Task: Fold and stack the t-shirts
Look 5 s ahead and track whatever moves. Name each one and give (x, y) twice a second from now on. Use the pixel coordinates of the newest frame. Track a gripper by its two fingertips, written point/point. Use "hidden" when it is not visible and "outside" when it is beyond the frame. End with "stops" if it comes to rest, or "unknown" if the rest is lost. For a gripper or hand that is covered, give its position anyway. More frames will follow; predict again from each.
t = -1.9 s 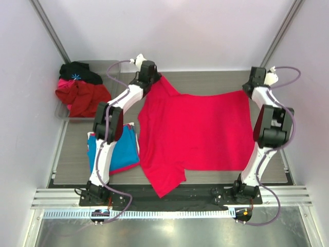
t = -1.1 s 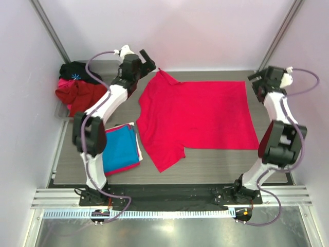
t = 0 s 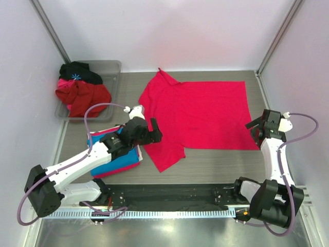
robot's left gripper: (145, 136)/(162, 134) (152, 148)/(168, 148) (157, 152)/(170, 152) (154, 154)/(167, 155) (149, 155)/(162, 156) (147, 155)/(160, 157) (146, 156)/(159, 157) (149, 161)/(161, 163) (156, 169)/(164, 171) (161, 167)/(161, 167) (164, 138)/(164, 138)
robot's right gripper: (250, 128)/(258, 142) (258, 139)/(263, 151) (256, 142)/(261, 152) (261, 142)/(262, 146) (258, 140)/(263, 152) (257, 143)/(261, 152) (258, 145)/(258, 145) (257, 145)/(257, 145) (256, 145)/(256, 145) (257, 143)/(257, 143) (256, 137)/(256, 137)

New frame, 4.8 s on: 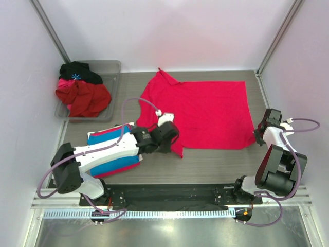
bright red t-shirt: (194, 115) (195, 110) (195, 106) (195, 104) (195, 103) (195, 103) (194, 103) (194, 103) (194, 103) (196, 104) (199, 105)
robot's left gripper: (167, 147)/(167, 147) (158, 123)/(158, 123) (161, 101)/(161, 101) (156, 98)/(156, 98) (154, 101)/(154, 101) (154, 98)/(154, 98) (148, 95)/(158, 96) (143, 104)/(161, 102) (143, 114)/(159, 110) (146, 119)/(160, 114) (153, 124)/(163, 119)
robot's right gripper: (257, 140)/(257, 140) (260, 127)/(260, 127) (259, 119)/(259, 119) (256, 117)/(256, 117) (256, 112)/(256, 112) (254, 113)/(254, 113) (249, 105)/(255, 118) (244, 117)/(251, 129) (244, 119)/(248, 127) (248, 122)/(249, 123) (255, 126)/(255, 126)

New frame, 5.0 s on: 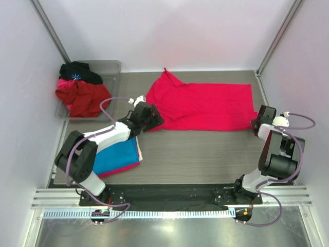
bright red t-shirt: (199, 105) (199, 105) (199, 105) (199, 105) (199, 104) (199, 98) (196, 111) stops
robot's left gripper: (153, 124)/(163, 120) (150, 129)/(160, 121) (148, 132)/(155, 124) (145, 129)/(146, 128) (144, 122)/(144, 121) (141, 109)/(141, 109) (138, 129)/(138, 129) (132, 131)/(146, 122) (137, 91)/(153, 84) (147, 81)/(160, 74) (156, 80)/(166, 72)
robot's right gripper: (256, 126)/(256, 126) (256, 126)/(256, 126) (255, 127)/(255, 127) (254, 128)/(254, 128) (256, 122)/(256, 122) (259, 117)/(259, 117) (255, 134)/(255, 134) (259, 127)/(263, 140) (254, 98)/(261, 108) (250, 90)/(257, 97) (247, 92)/(254, 97)

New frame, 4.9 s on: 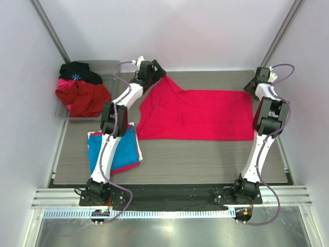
bright red t-shirt: (196, 113) (196, 113) (196, 113) (196, 113) (196, 113) (196, 112) (196, 113) (196, 116) (196, 118) (196, 122) (196, 123)
robot's left gripper: (155, 80)/(165, 72) (159, 81)/(167, 73) (160, 79)/(166, 73) (161, 79)/(164, 77) (163, 79)/(163, 79) (163, 71)/(163, 71) (164, 81)/(164, 81) (160, 90)/(160, 90) (155, 93)/(155, 93) (154, 102)/(154, 102) (150, 116)/(152, 116)
robot's right gripper: (247, 92)/(254, 97) (248, 92)/(249, 93) (248, 93)/(249, 93) (248, 93)/(249, 93) (249, 93)/(249, 93) (247, 93)/(247, 93) (252, 94)/(252, 94) (254, 100)/(254, 100) (256, 102)/(256, 102) (256, 108)/(256, 108) (255, 118)/(260, 124)

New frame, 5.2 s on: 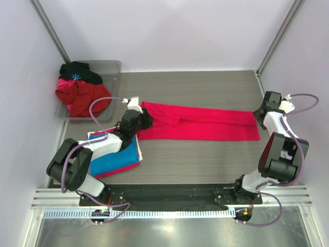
robot's left gripper: (147, 118)/(153, 118) (146, 115)/(153, 114) (135, 116)/(145, 112) (133, 117)/(142, 112) (133, 117)/(142, 113) (141, 120)/(149, 117) (147, 122)/(154, 119) (147, 127)/(154, 125) (150, 132)/(156, 130) (155, 134)/(156, 134) (157, 131)/(158, 131)
robot's right gripper: (258, 117)/(263, 125) (208, 106)/(214, 110) (180, 122)/(184, 124) (175, 123)/(179, 124) (174, 123)/(174, 123) (174, 125)/(174, 125) (182, 128)/(185, 130) (182, 130)/(185, 131) (184, 131)/(187, 132) (183, 131)/(185, 132) (183, 129)/(183, 129)

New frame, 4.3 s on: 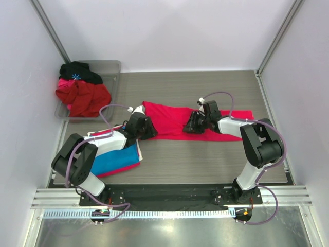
robot's left gripper: (152, 134)/(157, 132) (156, 134)/(157, 134) (155, 132)/(157, 132) (152, 135)/(158, 134) (157, 136)/(157, 136) (159, 135)/(159, 135) (159, 136)/(159, 136) (160, 136)/(160, 135) (159, 137)/(159, 137) (157, 139)/(157, 139) (149, 144)/(156, 141)
robot's right gripper: (183, 131)/(187, 132) (183, 130)/(184, 131) (183, 130)/(183, 130) (182, 131)/(183, 131) (182, 130)/(183, 130) (181, 128)/(185, 129) (181, 131)/(184, 132) (182, 133)/(182, 133) (179, 132)/(179, 132) (182, 134)/(182, 135) (185, 130)/(188, 131)

